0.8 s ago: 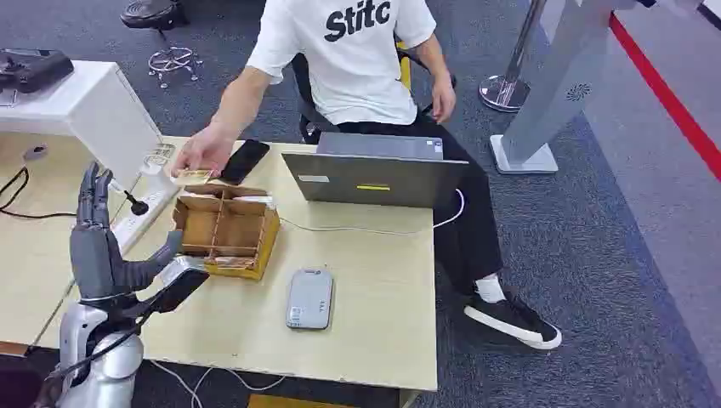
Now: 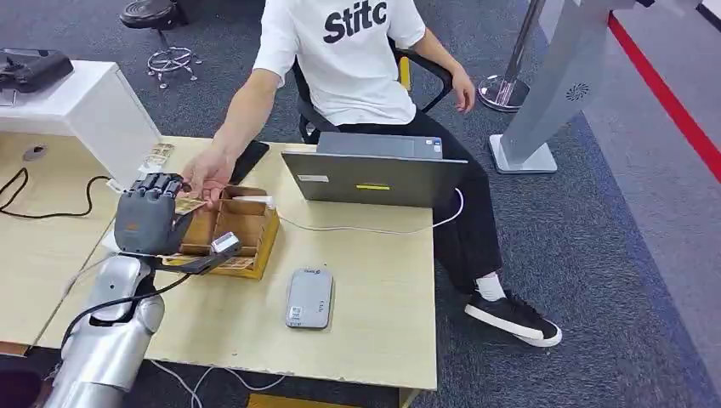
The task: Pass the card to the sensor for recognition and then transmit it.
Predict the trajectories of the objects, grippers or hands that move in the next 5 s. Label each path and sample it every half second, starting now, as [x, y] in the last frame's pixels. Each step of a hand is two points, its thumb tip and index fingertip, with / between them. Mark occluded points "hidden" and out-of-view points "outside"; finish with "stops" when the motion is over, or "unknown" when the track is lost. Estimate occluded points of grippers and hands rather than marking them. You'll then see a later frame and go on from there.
yellow patterned card: [187, 205] [220, 215] [254, 226] [285, 246] hidden hidden hidden [224, 197] [242, 160] [279, 166] [287, 170]
grey card reader: [310, 299] [310, 299] [310, 299] [310, 299] [310, 299] [312, 305] [316, 313] [319, 321] stops
robot hand: [189, 213]/[186, 187] [224, 222]/[223, 201] [259, 230]/[261, 216] [287, 253]/[289, 239] [294, 275]/[297, 263] [276, 258]/[278, 245] [253, 231]/[253, 218] [231, 204]/[229, 190] [224, 204]/[219, 163] [187, 234]/[105, 187] outside
human hand on the left: [195, 195]/[182, 192] [286, 165]/[278, 172] [376, 135]/[374, 152] [395, 128]/[394, 148] [395, 126]/[393, 147] [346, 142]/[341, 159] [285, 164]/[276, 174] [224, 186]/[211, 189] [243, 156]/[235, 161] [323, 133]/[321, 143] [357, 128]/[355, 141]
human hand on the right: [457, 106]/[465, 112] [456, 103]/[464, 109] [454, 100]/[462, 106] [453, 96]/[461, 103] [452, 96]/[461, 103] [451, 95]/[460, 101] [451, 93]/[459, 100] [451, 91]/[458, 98] [452, 88]/[460, 95] [452, 94]/[460, 103] [452, 99]/[459, 109]

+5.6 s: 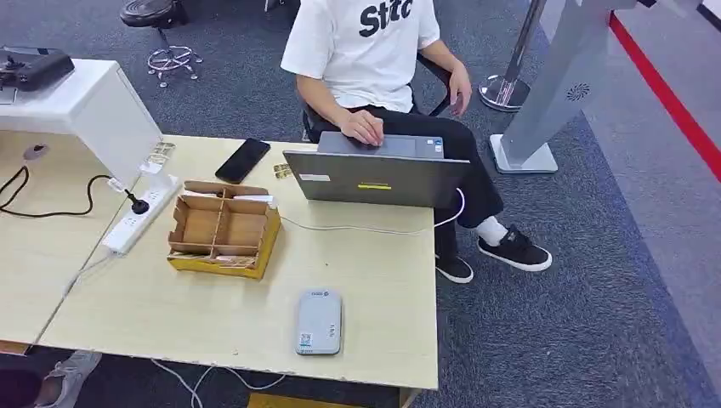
pale patterned card: [232, 261] [232, 261] [232, 261] [232, 261] [232, 261] [232, 261] [232, 261] [232, 261] [232, 261] [205, 239] [148, 183]
robot hand: outside outside [132, 310]/[75, 254] [205, 303]/[203, 242] [222, 296]/[230, 235] [224, 288]/[232, 228] [226, 281]/[234, 222] [226, 276]/[231, 247] [225, 271]/[226, 257] [196, 245]/[199, 222] [145, 205]/[136, 167]
human hand on the left: [380, 125]/[377, 143] [380, 125]/[377, 143] [380, 124]/[377, 142] [380, 123]/[377, 141] [340, 139]/[333, 155] [290, 159]/[277, 173] [240, 179]/[222, 192] [240, 179]/[222, 192] [240, 179]/[222, 192] [241, 172]/[222, 193] [168, 172]/[148, 168]
human hand on the right: [452, 105]/[458, 115] [449, 109]/[455, 121] [449, 106]/[455, 118] [435, 111]/[443, 119] [430, 114]/[437, 121] [427, 117]/[433, 123] [424, 121]/[429, 125] stops

